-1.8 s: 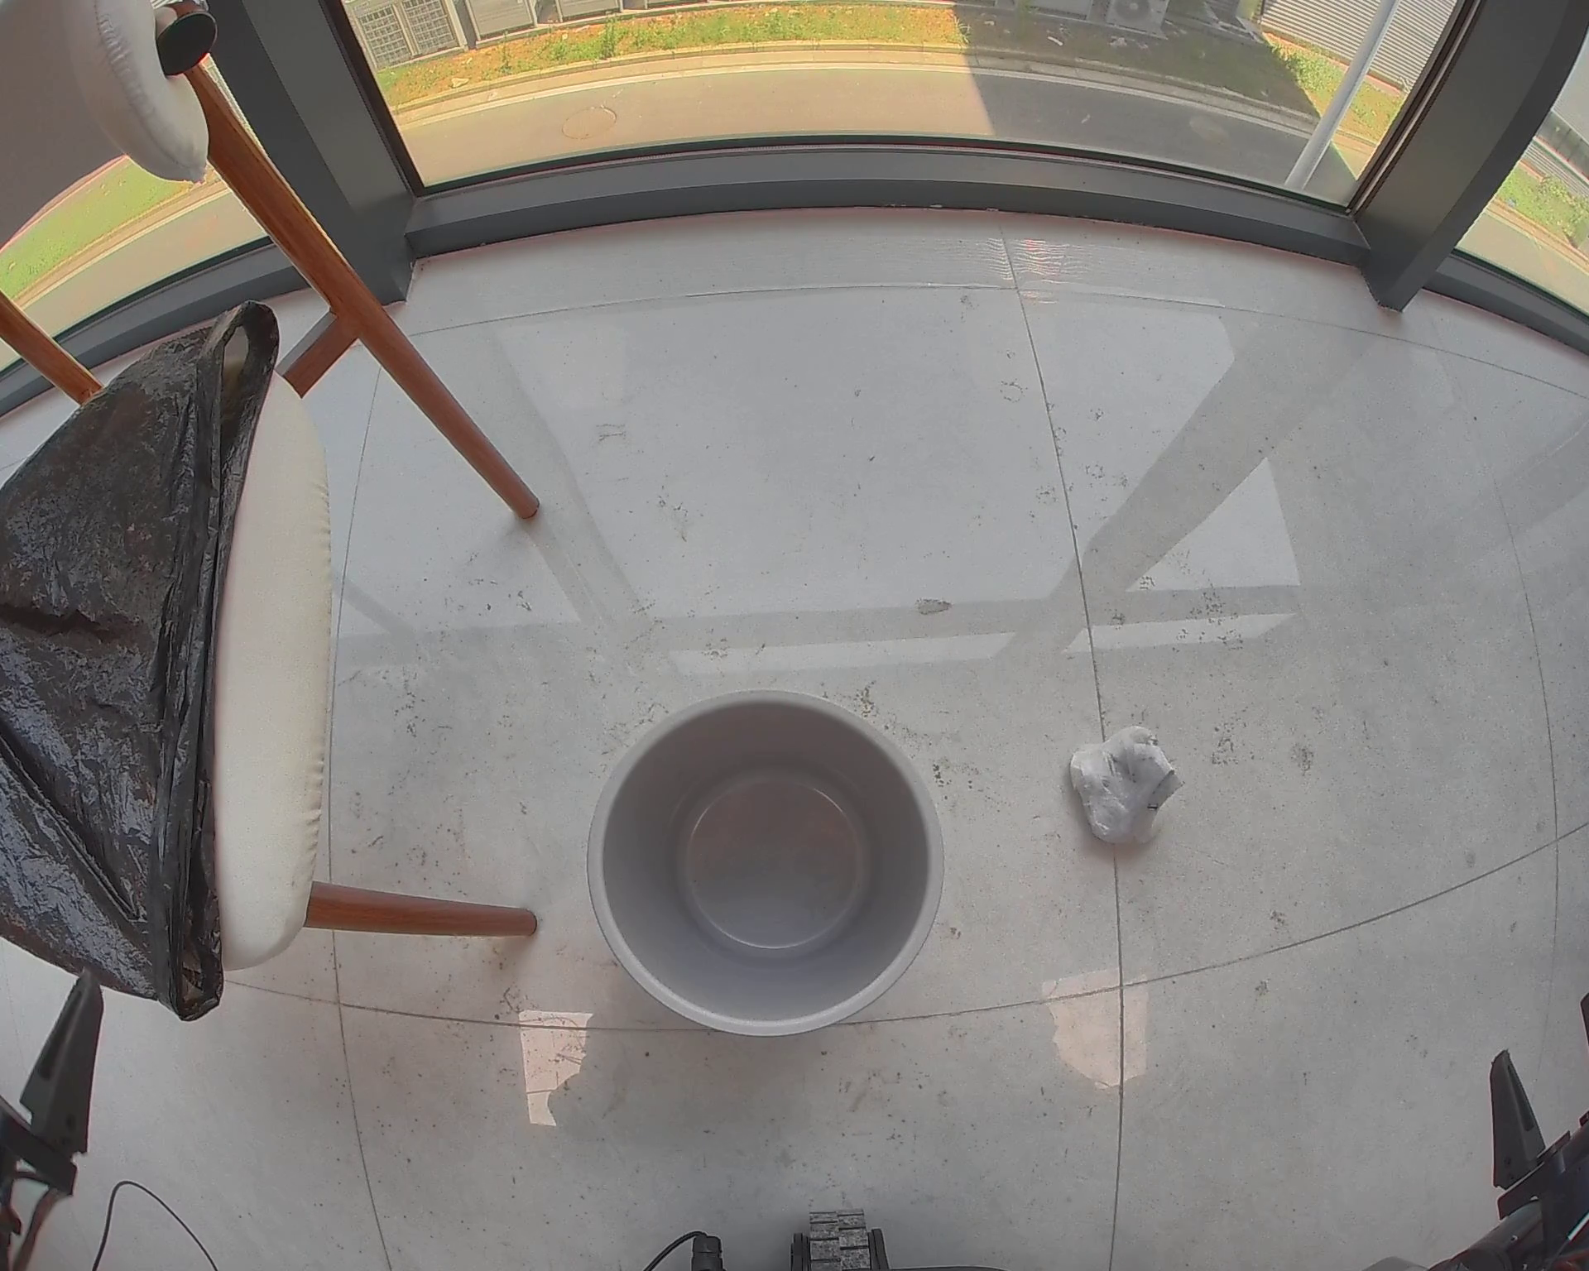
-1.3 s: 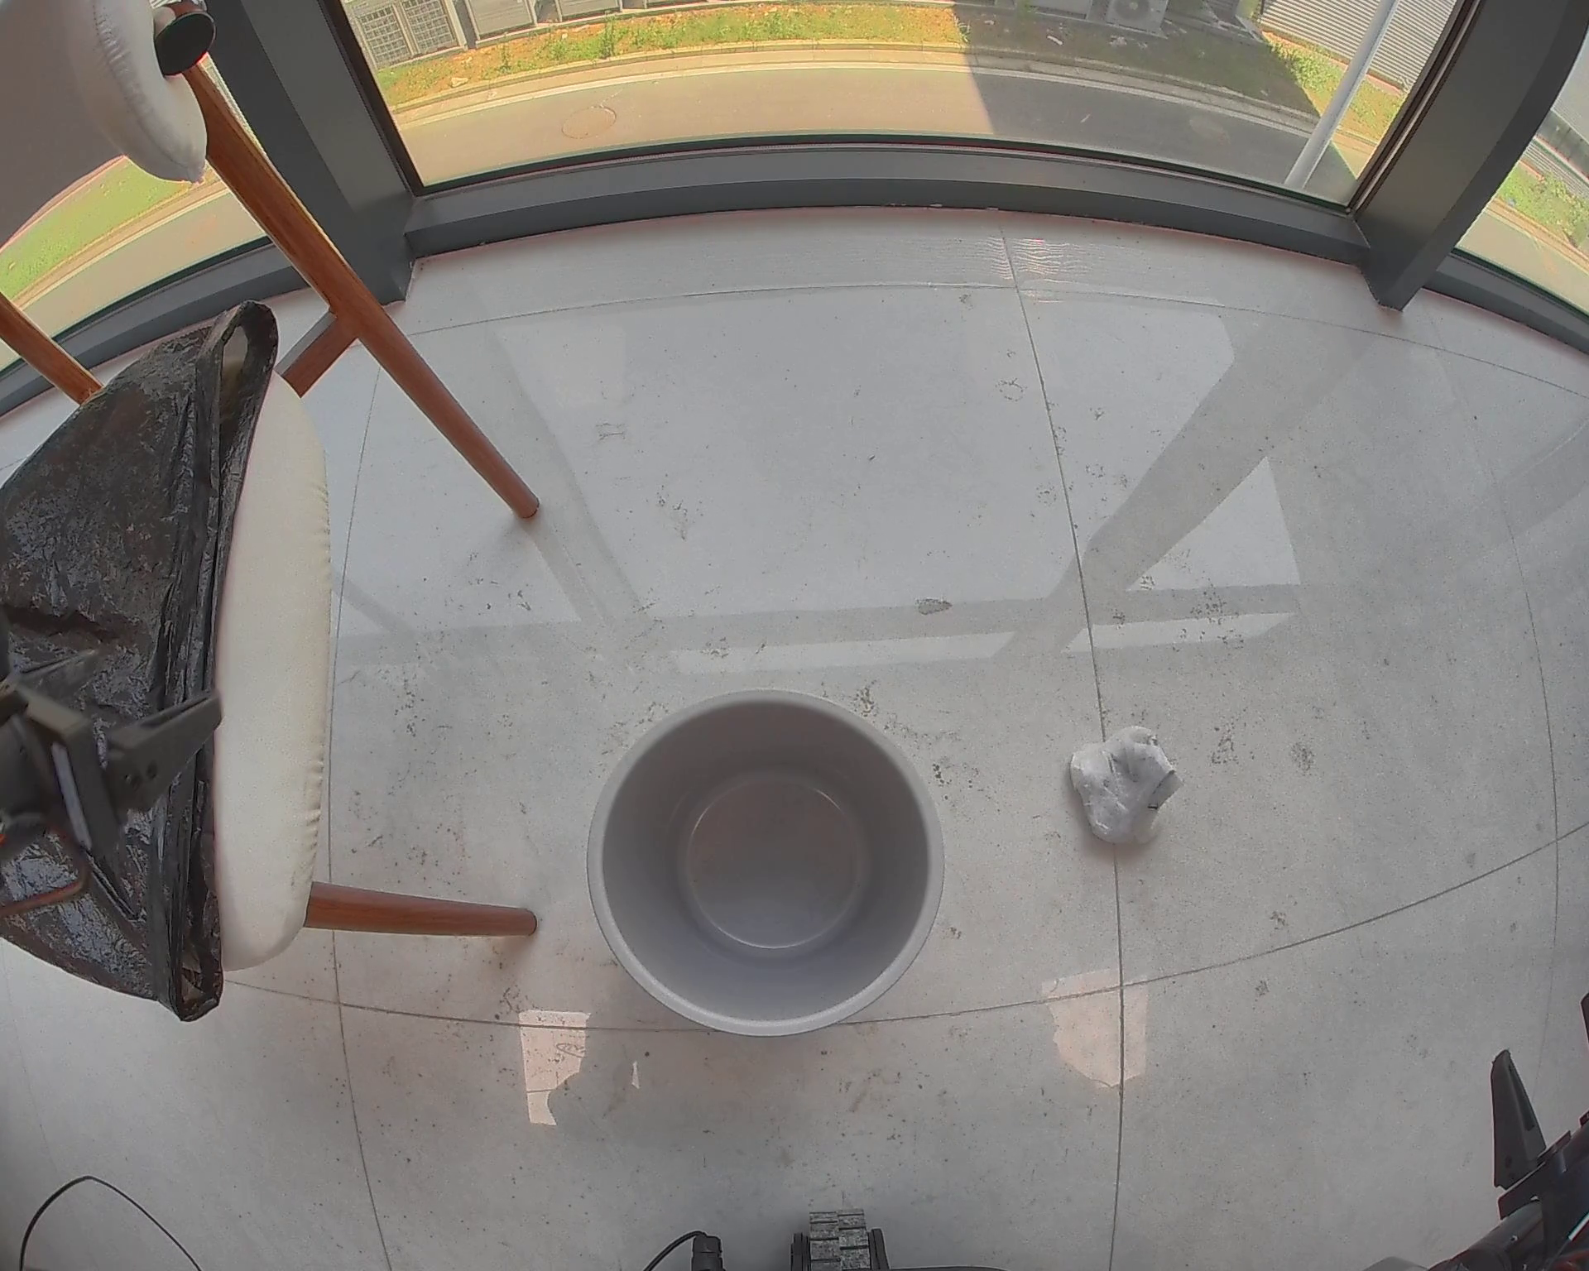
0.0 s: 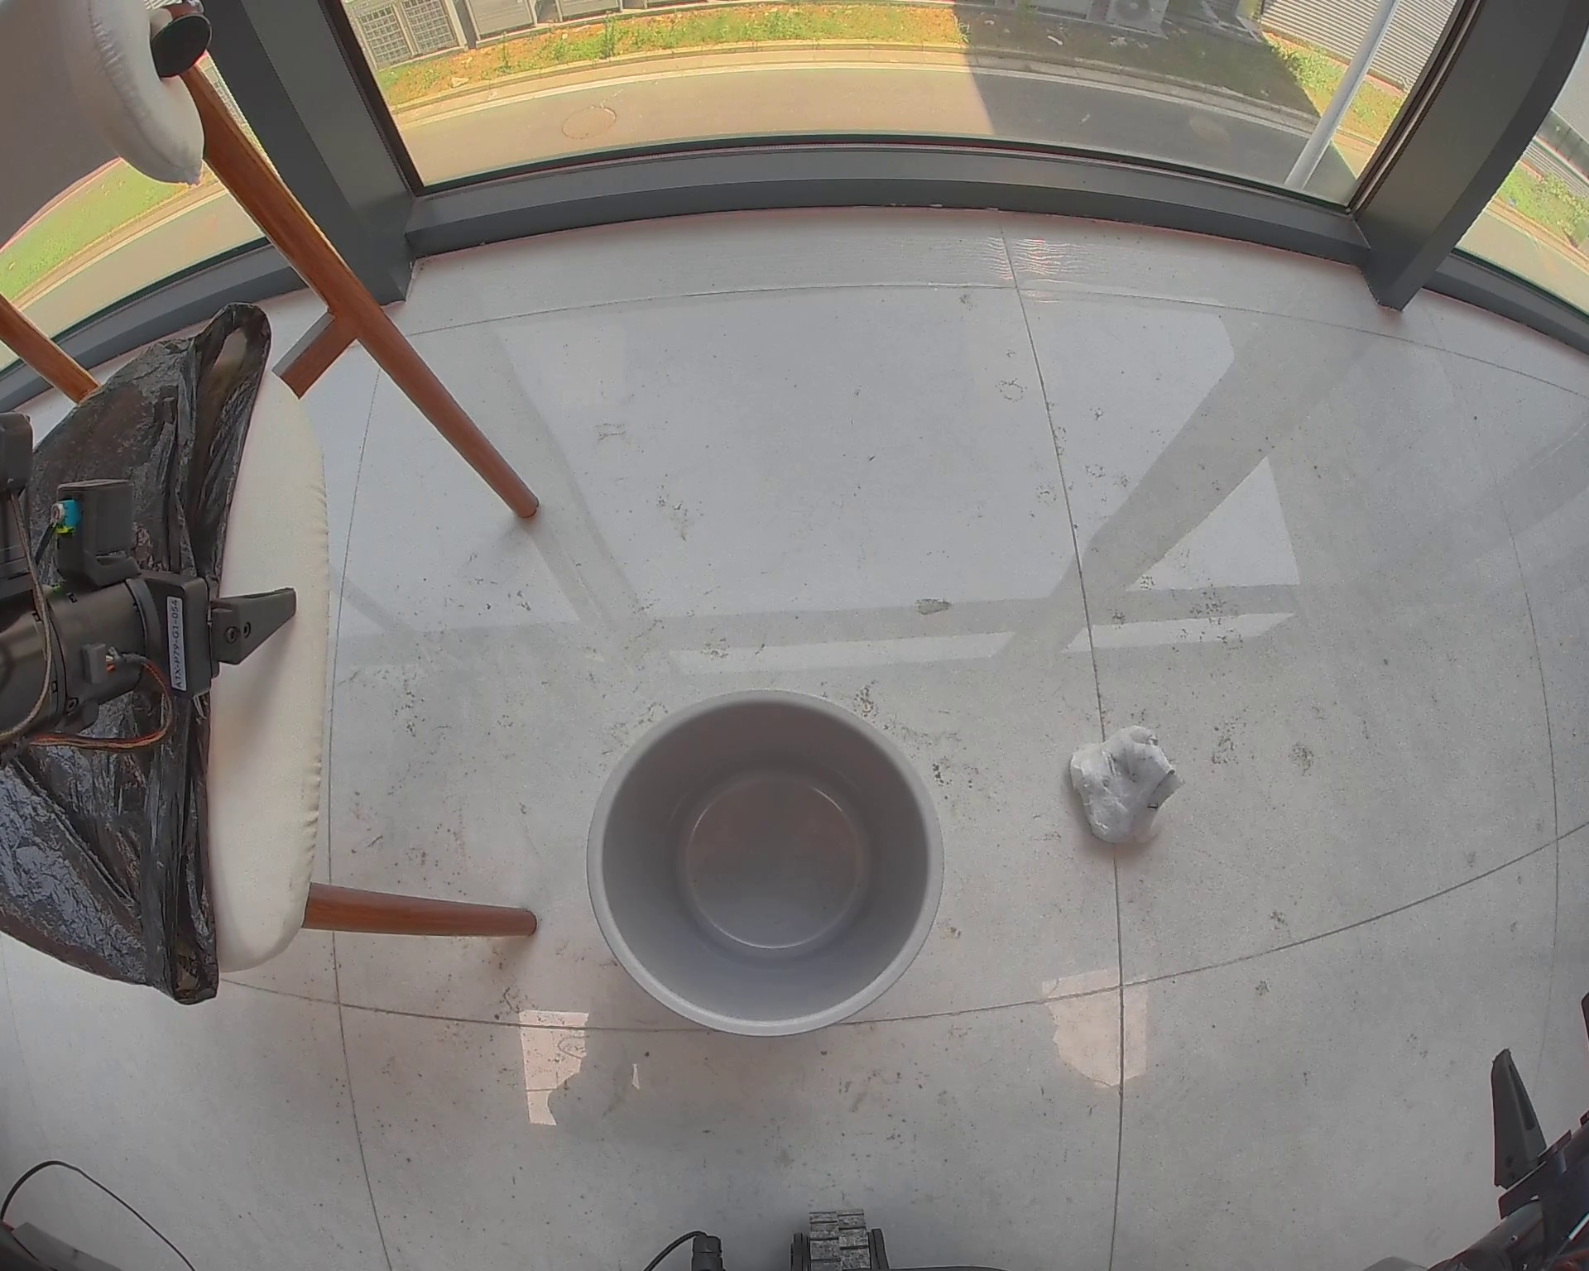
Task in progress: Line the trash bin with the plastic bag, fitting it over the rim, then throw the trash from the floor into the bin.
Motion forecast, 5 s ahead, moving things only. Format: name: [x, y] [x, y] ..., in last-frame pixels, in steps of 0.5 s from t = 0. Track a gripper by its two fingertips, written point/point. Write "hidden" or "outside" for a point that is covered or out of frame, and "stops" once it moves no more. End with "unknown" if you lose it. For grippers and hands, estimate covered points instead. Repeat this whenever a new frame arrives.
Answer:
black plastic bag: [114, 663] [112, 663] [112, 663] [122, 688] [154, 757] [136, 799] [211, 683] [708, 757] [956, 807] [775, 919] [690, 851]
robot's left gripper: [161, 590]/[277, 604] [151, 594]/[241, 602] [194, 610]/[206, 611] [240, 616]/[248, 610] [233, 605]/[235, 596] [179, 642]/[170, 628] [58, 818]/[22, 805] [483, 1230]/[421, 1247] [893, 1116]/[878, 1130] [701, 845]/[683, 843] [615, 688]/[600, 683]

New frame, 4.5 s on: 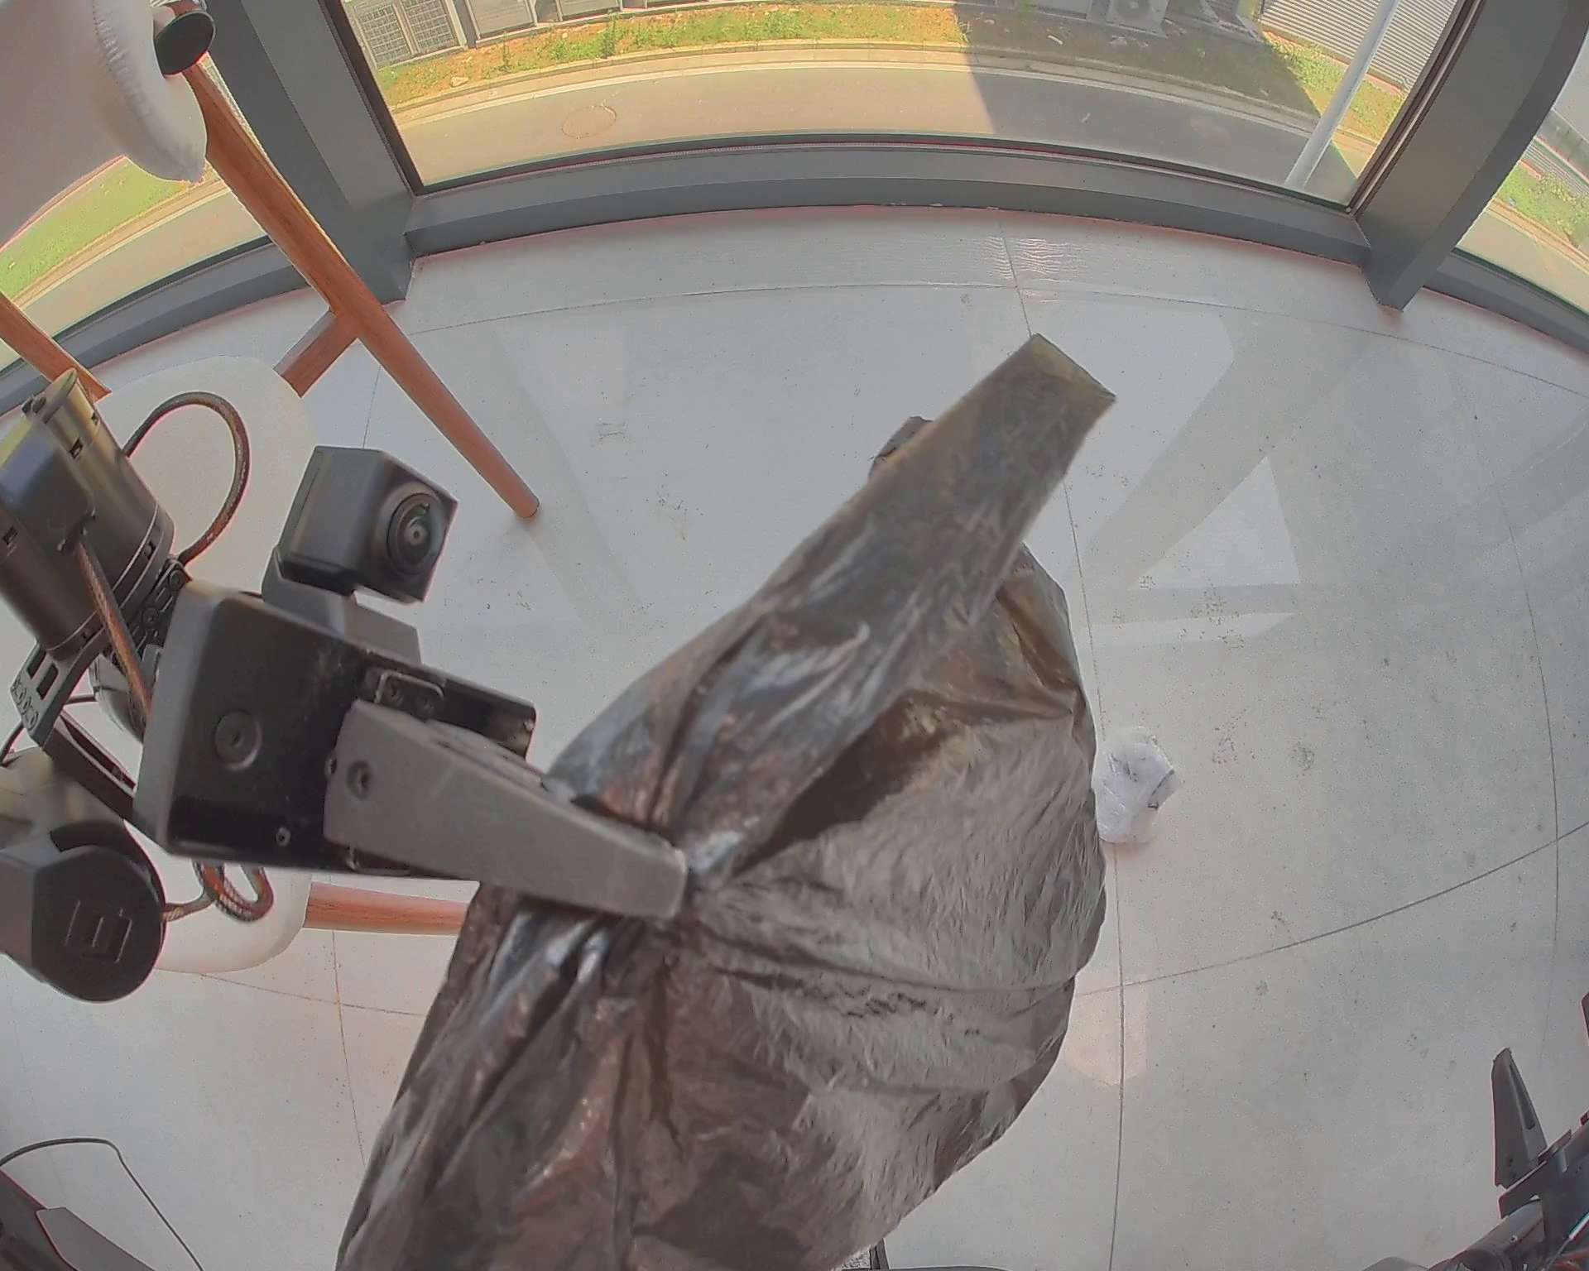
black plastic bag: [775, 919] [690, 851] [674, 840] [700, 869] [730, 846] [729, 858] [717, 885] [715, 857] [726, 862] [738, 866] [746, 869]
robot's left gripper: [701, 845]/[683, 843] [615, 688]/[600, 683] [653, 756]/[643, 752] [717, 667]/[712, 661] [722, 640]/[721, 637] [736, 747]/[742, 746] [710, 850]/[718, 858] [747, 849]/[756, 859] [754, 859]/[763, 869] [766, 894]/[774, 906] [774, 910]/[782, 922]
robot's right gripper: [1502, 1058]/[1585, 1005] [1502, 1058]/[1585, 1005] [1502, 1058]/[1585, 1005] [1502, 1058]/[1585, 1005] [1502, 1059]/[1585, 1005] [1501, 1059]/[1585, 1005] [1502, 1059]/[1585, 1006] [1536, 1027]/outside [1500, 907]/[1540, 875] [1123, 852]/[1218, 842] [875, 743]/[1021, 757]

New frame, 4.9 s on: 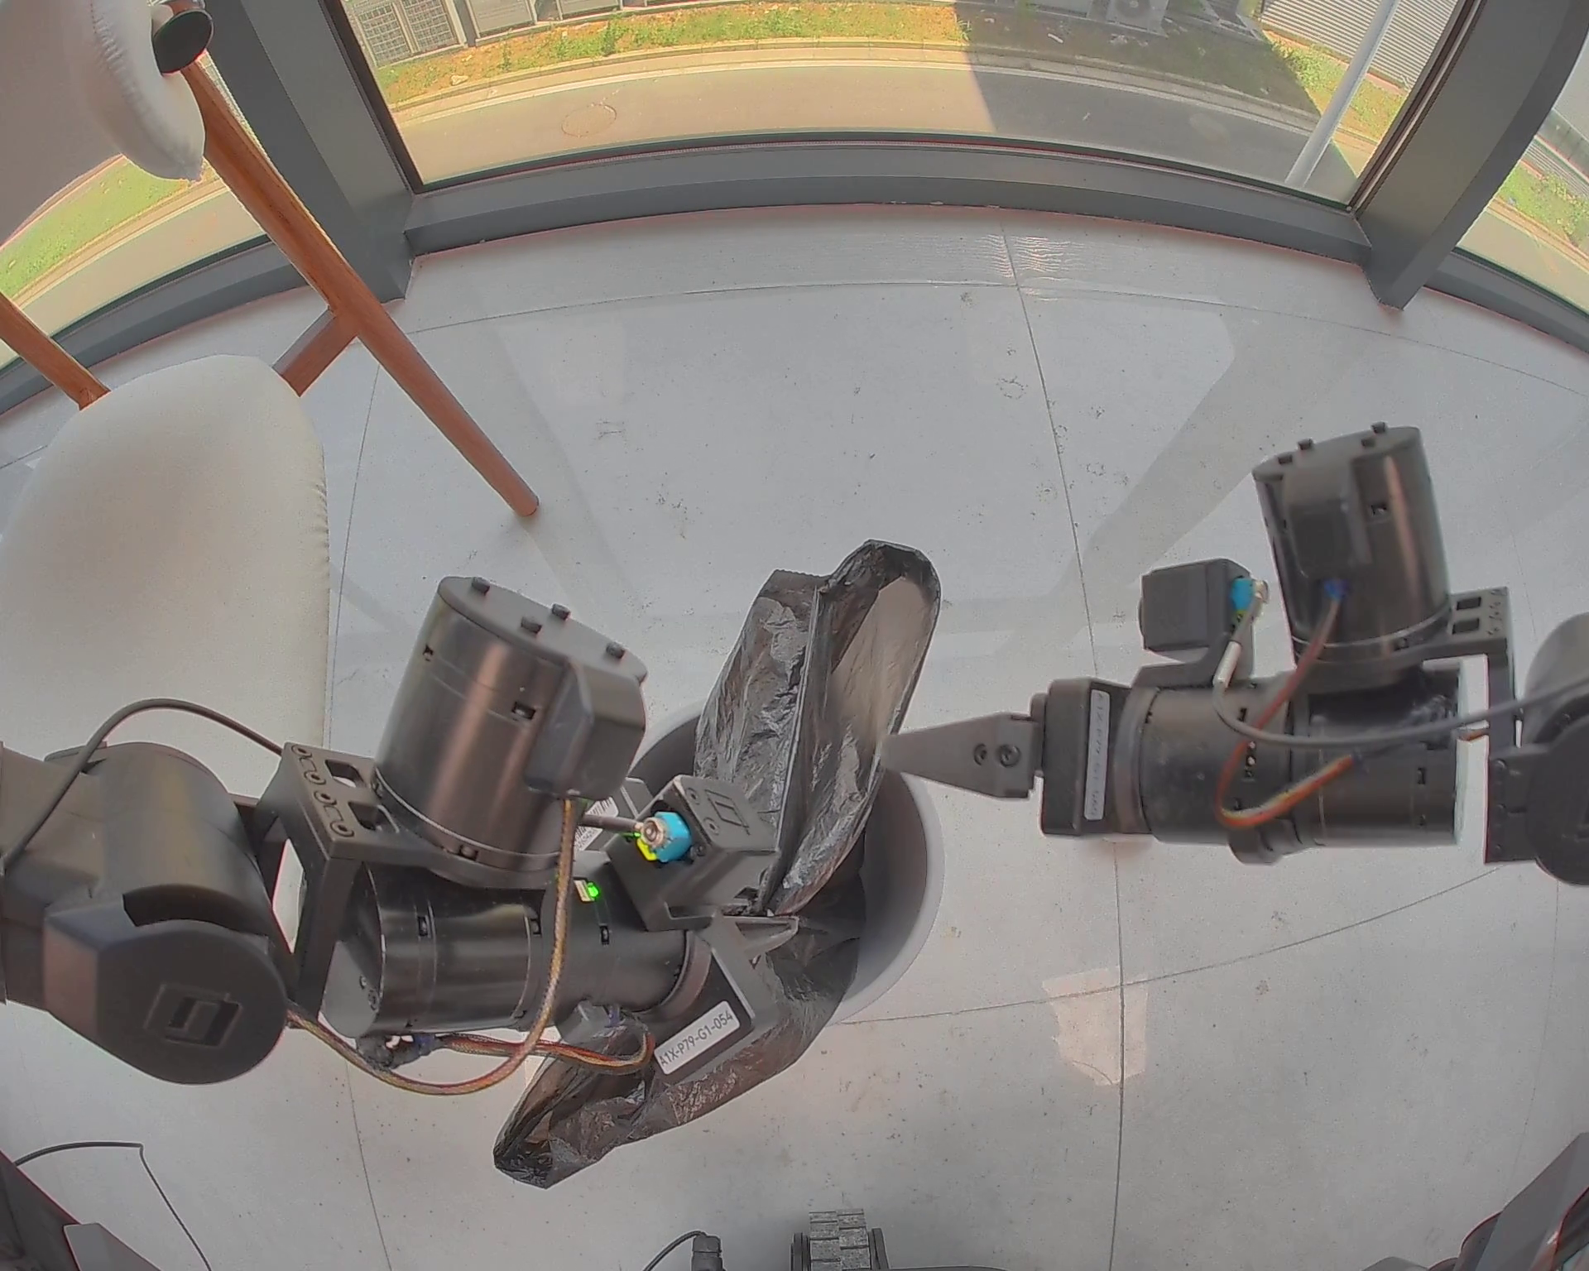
black plastic bag: [745, 869] [750, 869] [770, 869] [789, 869] [808, 869] [827, 869] [827, 869] [817, 866] stops
robot's left gripper: [772, 910]/[779, 922] [781, 906]/[789, 918] [796, 885]/[804, 897] [807, 895]/[815, 906] [846, 886]/[852, 895] [867, 870]/[874, 877] [831, 814]/[971, 913] [810, 783]/[951, 860] [771, 748]/[910, 812] [772, 750]/[911, 815] [811, 781]/[874, 811]
robot's right gripper: [890, 761]/[1034, 772] [840, 717]/[985, 735] [900, 722]/[927, 726] [920, 734]/[926, 734] [973, 734]/[978, 733] [965, 749]/[971, 748] [967, 751]/[972, 751] [958, 735]/[964, 735] stops

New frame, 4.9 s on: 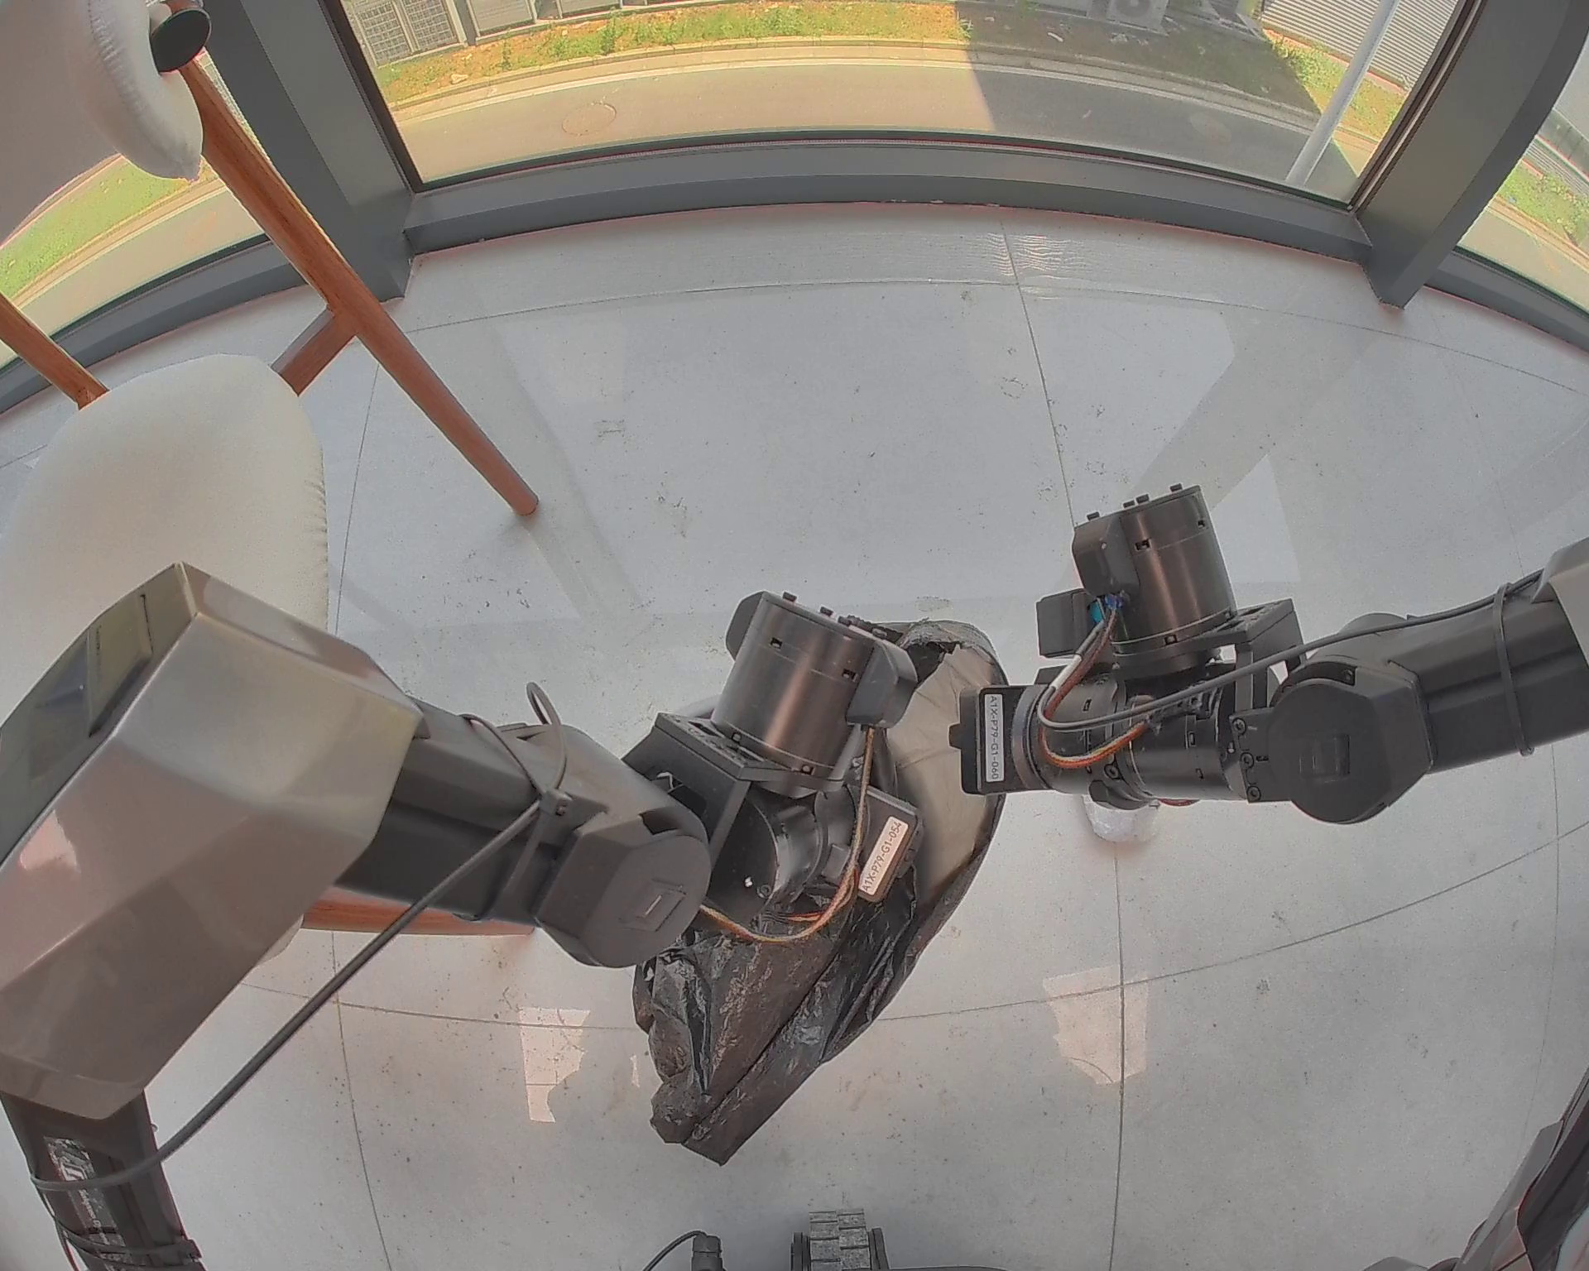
black plastic bag: [812, 869] [814, 865] [802, 842] [784, 815] [776, 803] [770, 796] [760, 791] [750, 786] [750, 789] [791, 824] [831, 859]
robot's left gripper: [786, 765]/[900, 819] [831, 799]/[838, 802] [761, 684]/[768, 686] [713, 615]/[719, 617] [709, 604]/[716, 606] [698, 600]/[705, 602] [684, 598]/[691, 599] [676, 593]/[682, 594] [672, 603]/[678, 604] [680, 656]/[686, 657] [684, 683]/[691, 685]
robot's right gripper: [956, 743]/[961, 742] [965, 738]/[971, 738] [958, 765]/[964, 764] [939, 716]/[951, 715] [882, 779]/[1002, 781] [817, 845]/[945, 885] [792, 809]/[910, 870] [773, 781]/[887, 845] [835, 801]/[840, 804] [948, 848]/[953, 850] [1013, 873]/[1019, 874]

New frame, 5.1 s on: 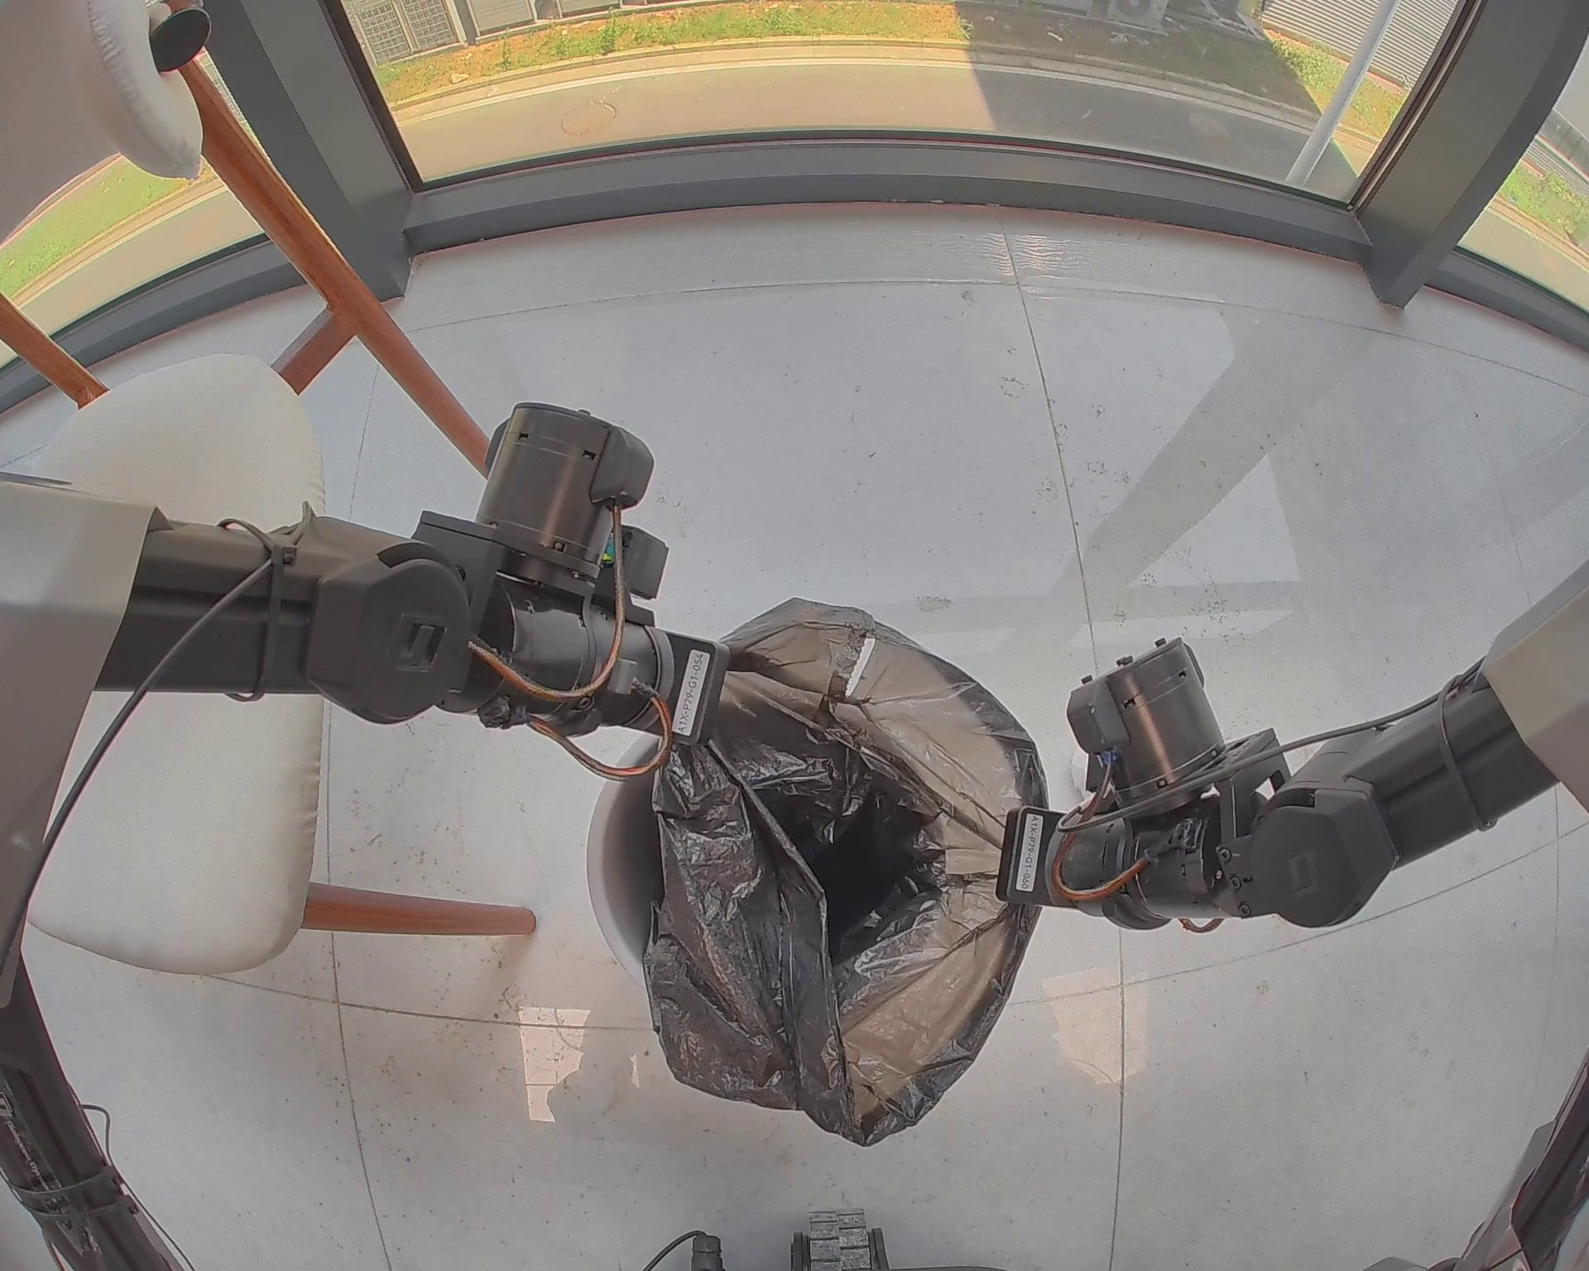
black plastic bag: [839, 866] [804, 837] [802, 856] stops
robot's left gripper: [685, 684]/[692, 686] [697, 656]/[703, 658] [633, 630]/[728, 666] [727, 707]/[877, 783] [773, 828]/[929, 903] [775, 858]/[921, 909] [722, 852]/[858, 894] [744, 800]/[881, 840] [678, 694]/[830, 725] [570, 561]/[745, 570] [524, 560]/[697, 563]
robot's right gripper: [1014, 872]/[1019, 873] [943, 845]/[1066, 865] [908, 839]/[1035, 858] [927, 835]/[1051, 856] [1064, 762]/[1169, 803] [1076, 727]/[1179, 773] [1074, 709]/[1173, 757] [1032, 696]/[1130, 746] [946, 768]/[1043, 821] [792, 757]/[892, 812] [715, 799]/[816, 838]

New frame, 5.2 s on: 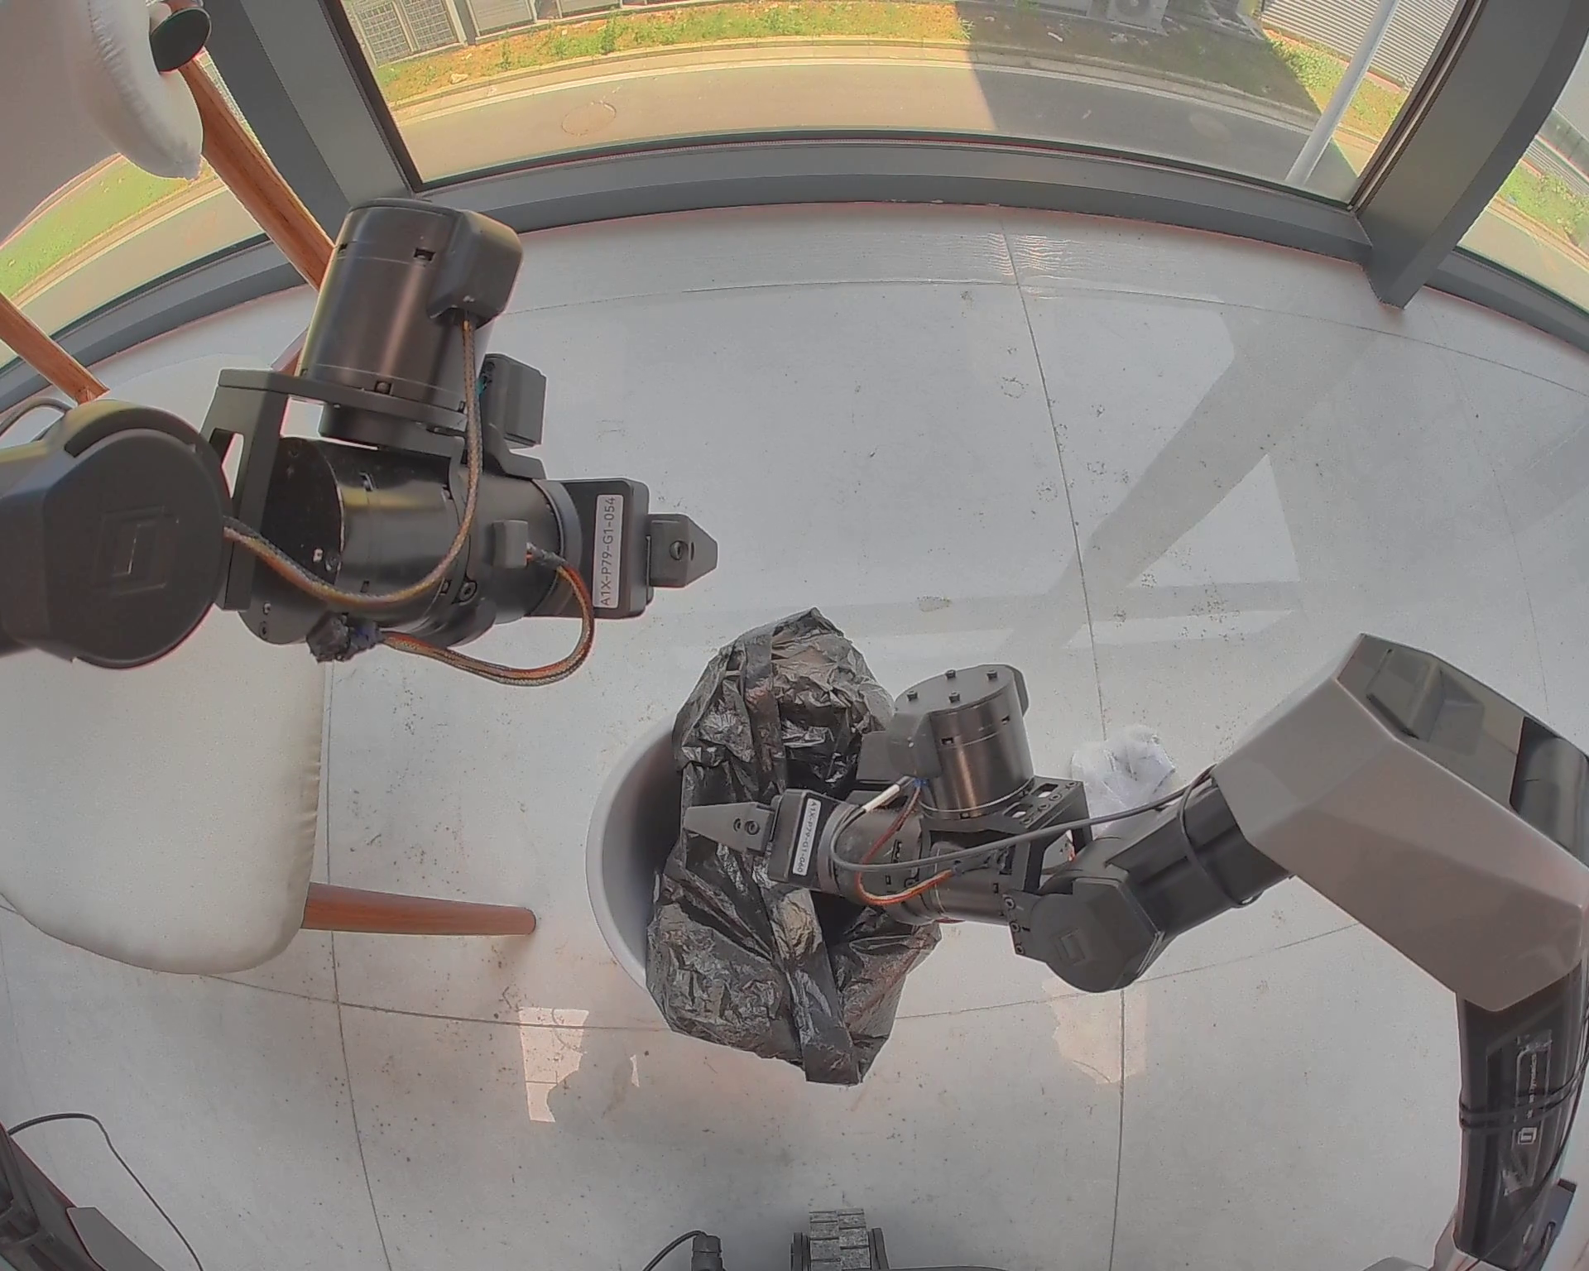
robot's left gripper: [523, 554]/[697, 555] [523, 548]/[698, 550] [524, 556]/[698, 559] [526, 556]/[700, 559] [524, 556]/[698, 558] [524, 557]/[699, 561] [562, 700]/[728, 762] [591, 917]/[750, 1024] [684, 923]/[845, 990] [653, 880]/[800, 928] [647, 828]/[793, 863]
robot's right gripper: [693, 826]/[797, 856] [690, 813]/[797, 812] [702, 781]/[812, 782] [693, 760]/[807, 755] [675, 805]/[771, 797] [753, 769]/[757, 770] [755, 783]/[760, 783] [751, 752]/[756, 753] [748, 753]/[753, 755] [738, 750]/[743, 752] [729, 746]/[734, 748]

